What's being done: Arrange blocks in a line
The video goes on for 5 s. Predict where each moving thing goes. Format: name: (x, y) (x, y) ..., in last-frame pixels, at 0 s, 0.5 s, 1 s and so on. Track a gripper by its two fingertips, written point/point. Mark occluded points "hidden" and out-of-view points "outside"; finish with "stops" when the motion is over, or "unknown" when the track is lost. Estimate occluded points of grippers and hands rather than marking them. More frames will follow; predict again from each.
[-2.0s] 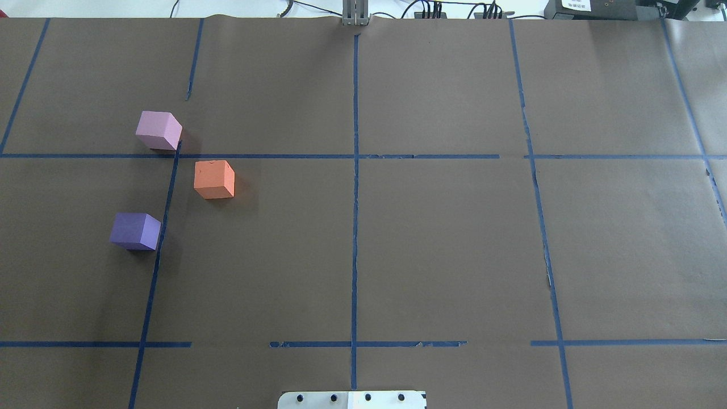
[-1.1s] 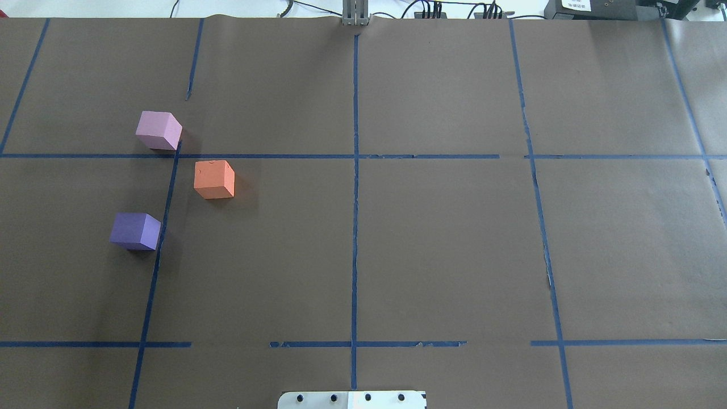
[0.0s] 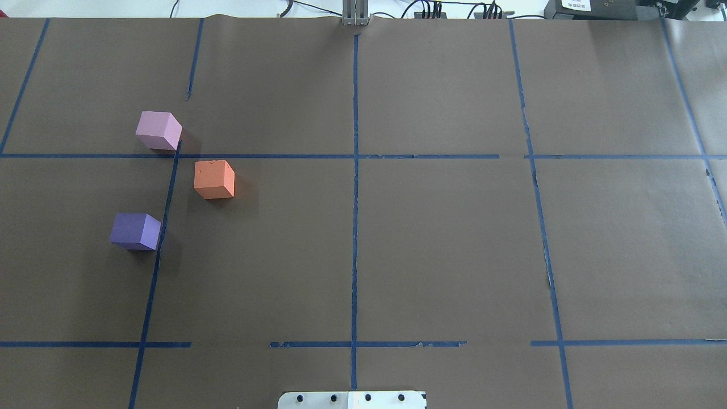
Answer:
orange block: (215, 180) (215, 180) (215, 180) (215, 180) (215, 180) (215, 180) (215, 180) (215, 180) (215, 180) (217, 180) (208, 166)
robot's left gripper: outside (15, 126)/(61, 129) (133, 157)/(176, 160) (166, 171)/(209, 173) (174, 167)/(216, 164) (182, 173)/(223, 169) (189, 178)/(230, 173) (192, 185)/(232, 180) (196, 186)/(234, 182) (199, 185)/(234, 181) (200, 172)/(225, 169)

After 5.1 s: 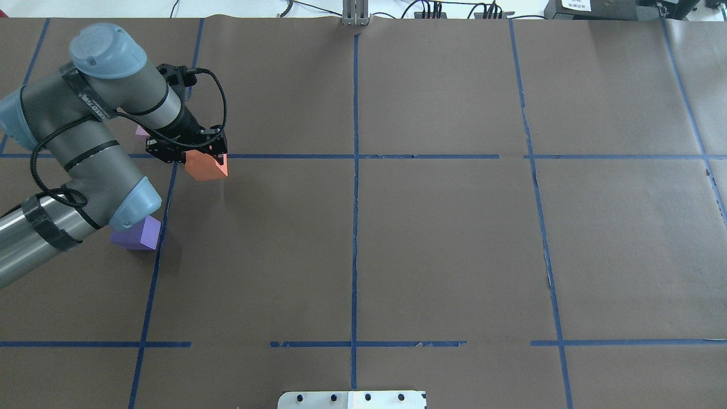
orange block: (206, 161) (147, 136) (120, 149) (133, 163) (139, 169) (142, 172) stops
robot's left gripper: (192, 165)/(218, 161) (133, 136)/(161, 134) (106, 151)/(134, 152) (119, 164)/(146, 165) (127, 173)/(152, 175) (129, 174)/(154, 176) (132, 178)/(157, 179) (131, 178)/(158, 179) (126, 176)/(161, 178) (121, 173)/(161, 175) (104, 158)/(147, 159)

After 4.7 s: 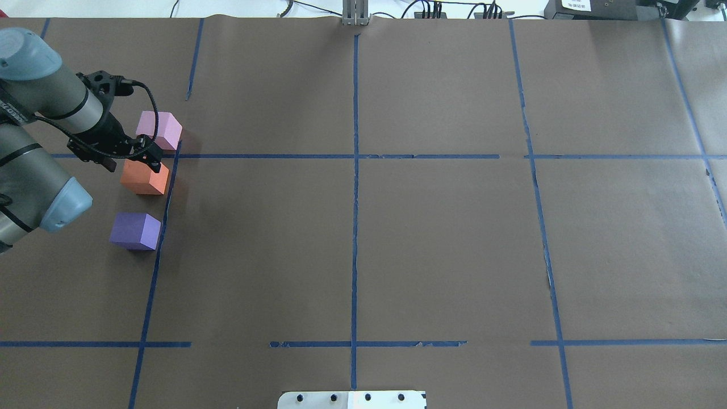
robot's left gripper: (116, 168)/(157, 170) (91, 148)/(136, 148) outside/(49, 116) outside outside outside outside outside outside outside outside

